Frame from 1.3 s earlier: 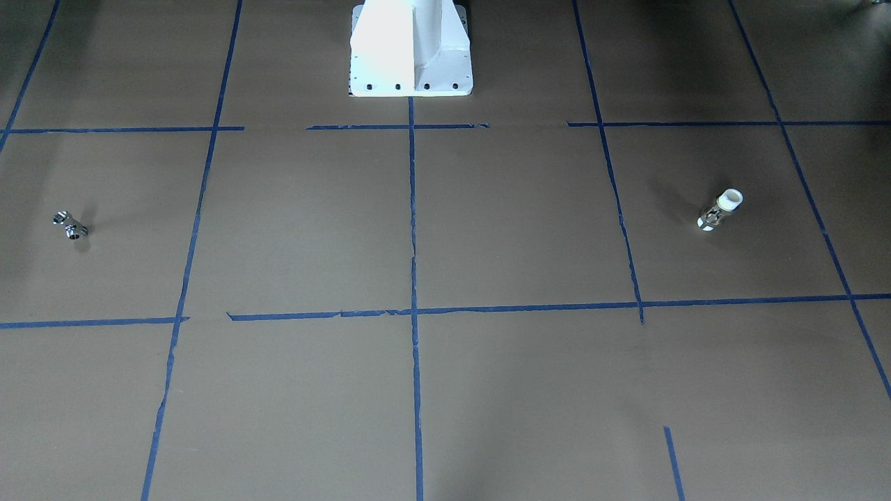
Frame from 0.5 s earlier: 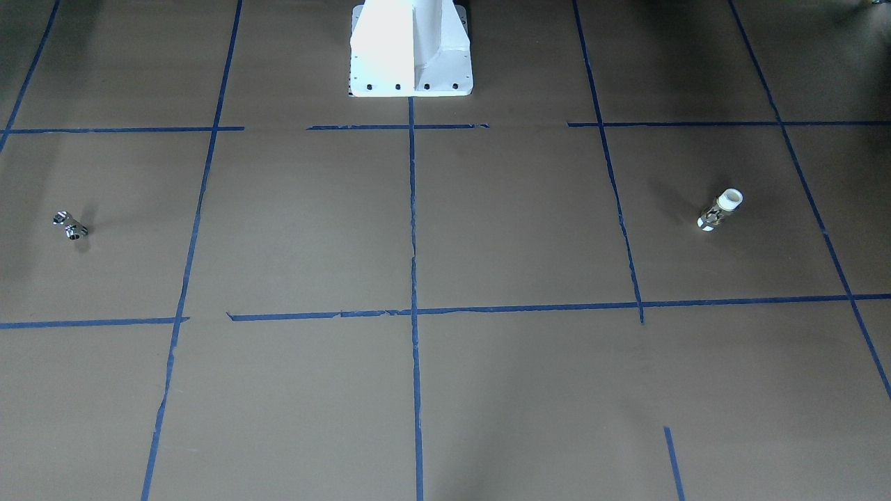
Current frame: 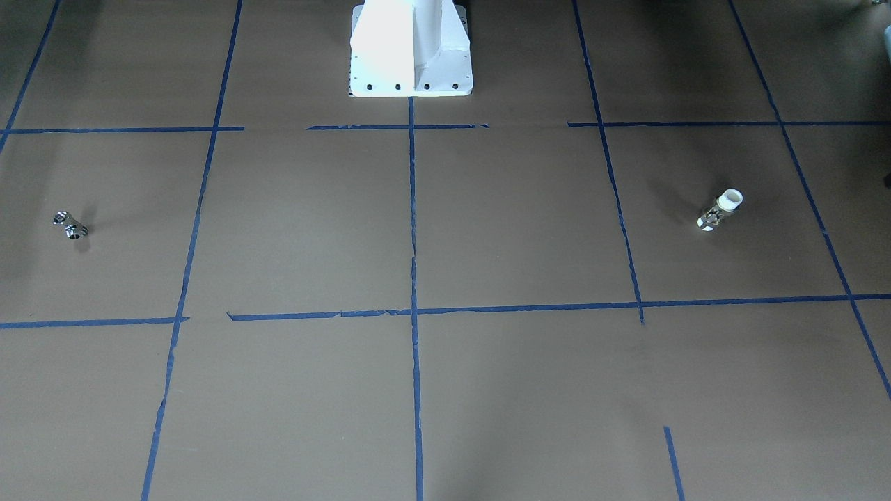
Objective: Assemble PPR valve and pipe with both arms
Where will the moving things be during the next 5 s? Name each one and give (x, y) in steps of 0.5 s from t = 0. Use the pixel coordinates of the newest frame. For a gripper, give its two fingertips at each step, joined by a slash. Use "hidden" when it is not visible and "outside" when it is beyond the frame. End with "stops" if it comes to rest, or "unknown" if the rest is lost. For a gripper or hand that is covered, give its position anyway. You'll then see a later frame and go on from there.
white PPR valve with metal body: (720, 210) (720, 210) (720, 210) (719, 210) (718, 210) (717, 210) (636, 206) (551, 201) (481, 199) (446, 202) (412, 206)
robot's left gripper: outside (854, 213)/(799, 206) (776, 210)/(726, 207) (759, 205)/(711, 202) (748, 206)/(714, 204) (735, 206)/(716, 205) (696, 212)/(675, 211) (591, 201)/(571, 201) (479, 192)/(459, 193) (420, 197)/(400, 198) (421, 201)/(402, 203)

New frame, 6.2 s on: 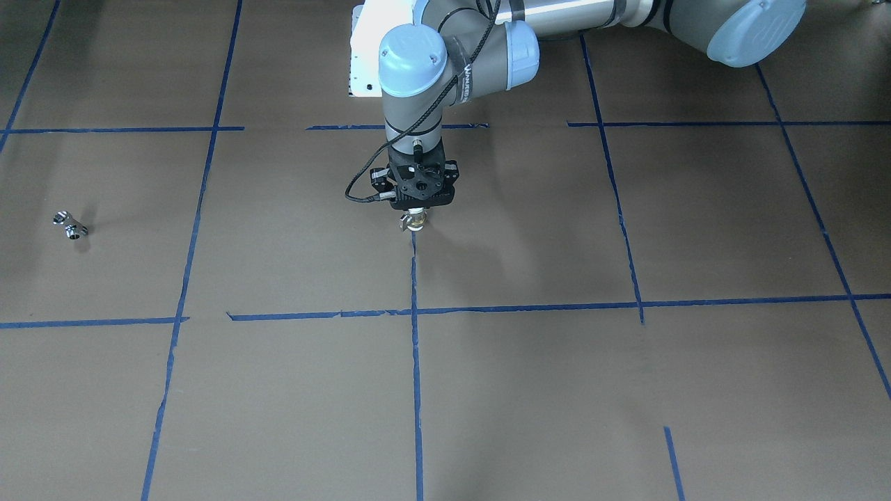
robot's left gripper: (425, 206)/(407, 208) (429, 206)/(407, 208) (436, 202)/(397, 205) (497, 203)/(445, 201) (692, 234)/(635, 224) outside/(864, 206) outside stops
robot's right gripper: outside outside outside outside outside outside outside (42, 216)/outside (84, 215)/(33, 229) (90, 216)/(42, 230) (81, 225)/(66, 229)

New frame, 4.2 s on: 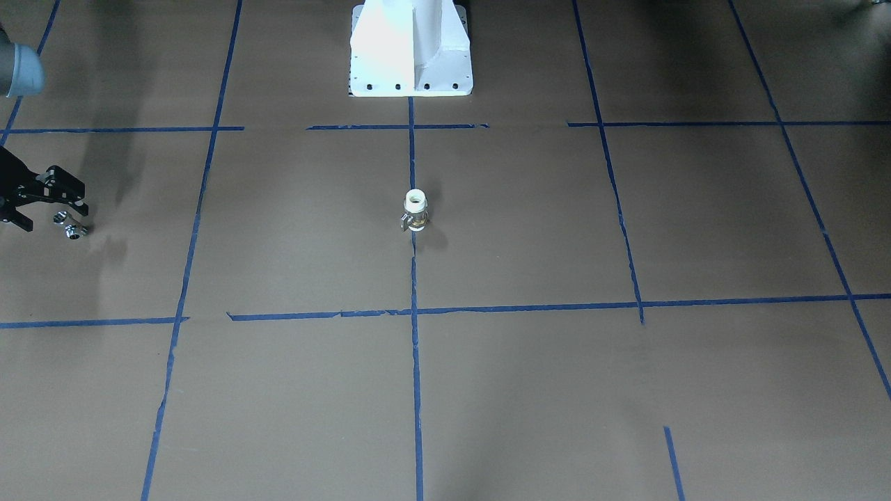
small chrome pipe fitting: (70, 224) (72, 225) (99, 222) (177, 211) (255, 201) (378, 176) (401, 180) (415, 184) stops
robot's right gripper: (88, 214)/(37, 228) (86, 221)/(54, 230) (85, 223)/(70, 228) (120, 225)/(103, 230) (256, 205)/(239, 208) (387, 179)/(370, 180) (427, 186)/(410, 191) stops

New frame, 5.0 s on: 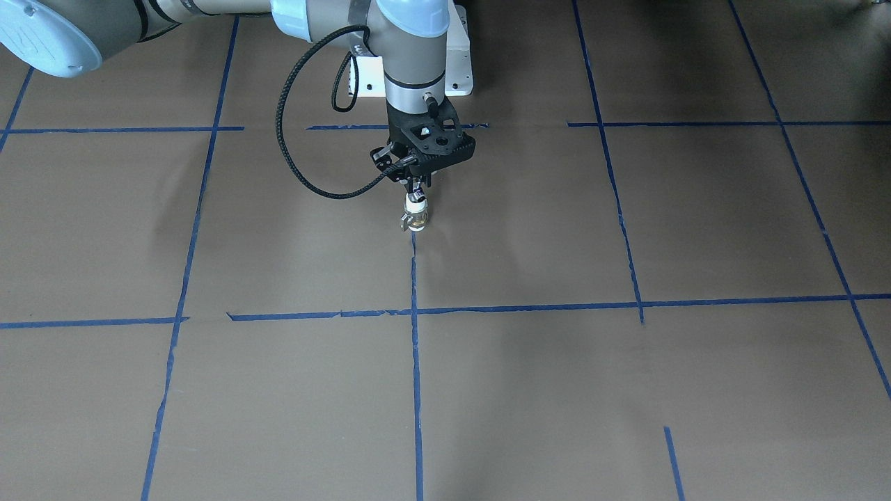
robot's right gripper: (428, 188)/(413, 193) (428, 188)/(413, 193) (428, 188)/(414, 193) (428, 190)/(414, 195) (428, 191)/(413, 196) (432, 192)/(412, 199) (445, 185)/(405, 199) (418, 203)/(362, 221) (271, 264)/(207, 284) (55, 278)/outside outside

